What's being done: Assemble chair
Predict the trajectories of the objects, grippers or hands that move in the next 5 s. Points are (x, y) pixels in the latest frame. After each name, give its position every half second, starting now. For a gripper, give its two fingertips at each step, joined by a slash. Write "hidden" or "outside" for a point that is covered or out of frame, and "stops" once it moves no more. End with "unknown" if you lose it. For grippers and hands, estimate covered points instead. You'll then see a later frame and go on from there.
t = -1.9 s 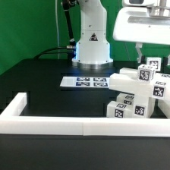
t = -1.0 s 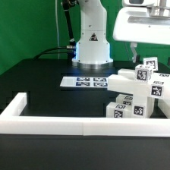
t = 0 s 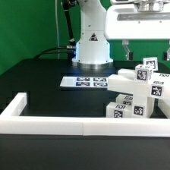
gripper: (133, 59)/(162, 60) (136, 63)/(164, 63) (144, 63)/(156, 63) (144, 63)/(156, 63) (144, 63)/(156, 64) (146, 63)/(156, 64) (142, 63)/(165, 64) (141, 63)/(168, 64) (140, 63)/(168, 64) (139, 63)/(164, 64) (146, 64)/(158, 64)

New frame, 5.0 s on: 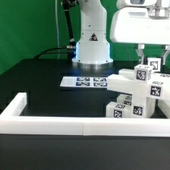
gripper: (146, 64)/(158, 64) (146, 64)/(158, 64) (147, 64)/(159, 64) (147, 63)/(161, 64) (143, 63)/outside (142, 63)/outside (142, 64)/(166, 64) (149, 64)/(159, 64) (148, 64)/(160, 64) (148, 64)/(160, 65) (149, 64)/(161, 65)

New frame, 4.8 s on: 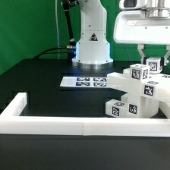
gripper: (148, 64)/(161, 65) (150, 64)/(162, 64) (143, 63)/outside (143, 63)/outside (143, 63)/(167, 64) (150, 63)/(160, 64) (149, 63)/(162, 64) (150, 63)/(162, 64) (151, 63)/(163, 64) (145, 63)/outside (144, 63)/outside

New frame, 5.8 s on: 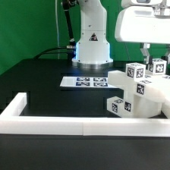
gripper: (151, 63)/(162, 64) (151, 63)/(163, 64) (152, 63)/(165, 64) (152, 63)/(167, 64) (147, 63)/outside (147, 63)/outside (152, 63)/(166, 64) (153, 63)/(165, 64) (153, 63)/(166, 64) (154, 63)/(166, 64) (147, 63)/outside

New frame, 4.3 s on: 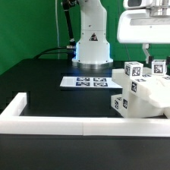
white cube nut with tags: (159, 67) (159, 67) (159, 67) (159, 67) (159, 67) (159, 67) (159, 67) (159, 67) (161, 68) stops
gripper: (154, 63)/(166, 64) (153, 63)/(168, 64) (149, 62)/outside (148, 63)/outside (149, 63)/outside (155, 63)/(165, 63) (154, 63)/(166, 63) (154, 63)/(166, 63) (156, 63)/(167, 63) (156, 63)/(168, 64) (150, 63)/outside

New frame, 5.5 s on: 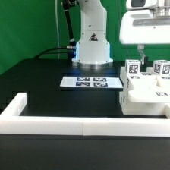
white cube nut with tags: (162, 68) (162, 68) (162, 68) (161, 68) (161, 68) (161, 68) (161, 68) (161, 68) (161, 68) (159, 68) (153, 68)
white chair assembly: (146, 90) (145, 90) (145, 90) (145, 90) (145, 90) (145, 90) (145, 90) (145, 90) (144, 89) (141, 89) (133, 87)
gripper: (149, 64)/outside (154, 64)/outside (156, 64)/(168, 64) (155, 63)/(167, 63) (156, 65)/(165, 65) (151, 65)/outside (148, 65)/outside (147, 65)/outside (153, 65)/(168, 65) (154, 65)/(167, 65) (149, 65)/(161, 66)

